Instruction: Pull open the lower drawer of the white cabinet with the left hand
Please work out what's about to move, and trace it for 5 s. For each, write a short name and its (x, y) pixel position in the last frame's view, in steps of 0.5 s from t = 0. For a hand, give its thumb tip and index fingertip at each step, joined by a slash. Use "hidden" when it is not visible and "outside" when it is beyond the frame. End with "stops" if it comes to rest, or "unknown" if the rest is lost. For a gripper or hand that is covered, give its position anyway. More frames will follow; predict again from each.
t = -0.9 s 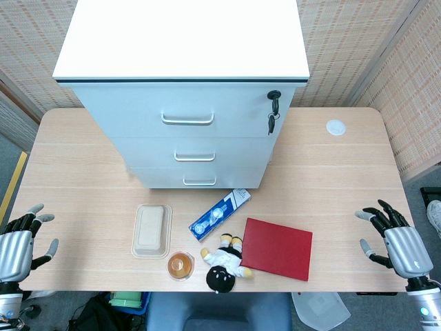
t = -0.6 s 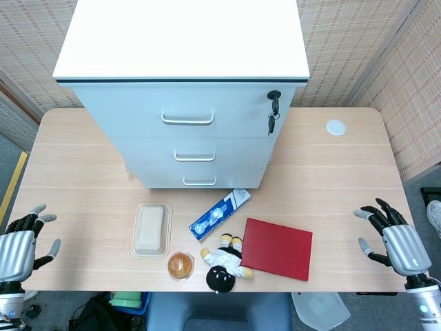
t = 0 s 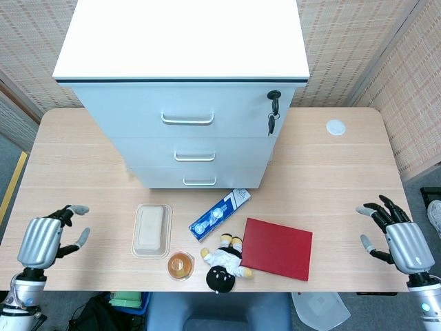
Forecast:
white cabinet drawer: (198, 178) (198, 178) (198, 178) (198, 178) (198, 178) (198, 178) (198, 182) (198, 187) (198, 192) (197, 197) (196, 199)
left robot hand: (88, 229)/(88, 210) (137, 221)/(147, 208) (169, 214)/(183, 195) (180, 208)/(191, 188) (184, 202)/(195, 183) (183, 199)/(194, 181) (183, 206)/(192, 190) (182, 214)/(191, 201) (181, 223)/(191, 210) (178, 234)/(189, 220) (176, 239)/(187, 224)

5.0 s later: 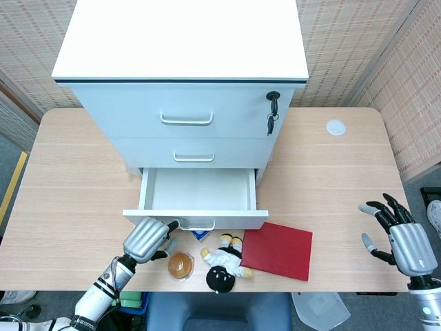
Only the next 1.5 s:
left robot hand: (176, 239)/(187, 224) (136, 227)/(144, 222) (92, 223)/(96, 214) (63, 224)/(65, 206)

